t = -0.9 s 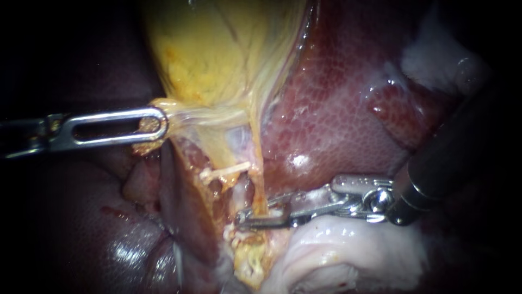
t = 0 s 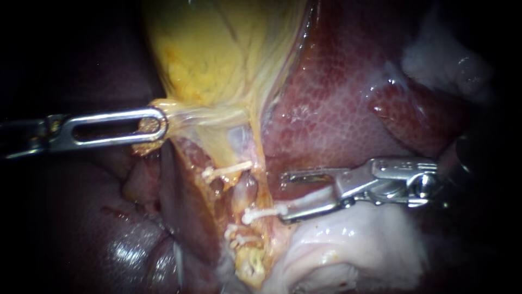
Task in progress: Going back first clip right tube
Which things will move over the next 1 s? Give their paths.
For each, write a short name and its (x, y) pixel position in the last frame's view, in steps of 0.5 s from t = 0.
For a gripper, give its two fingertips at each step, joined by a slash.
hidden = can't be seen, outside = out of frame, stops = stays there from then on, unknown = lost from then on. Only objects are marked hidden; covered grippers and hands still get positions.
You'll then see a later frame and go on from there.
left gripper: (167, 123)/(161, 136) (178, 130)/(172, 142) (212, 139)/(205, 151)
right gripper: (282, 176)/(281, 218) (310, 152)/(313, 202) (321, 144)/(325, 196)

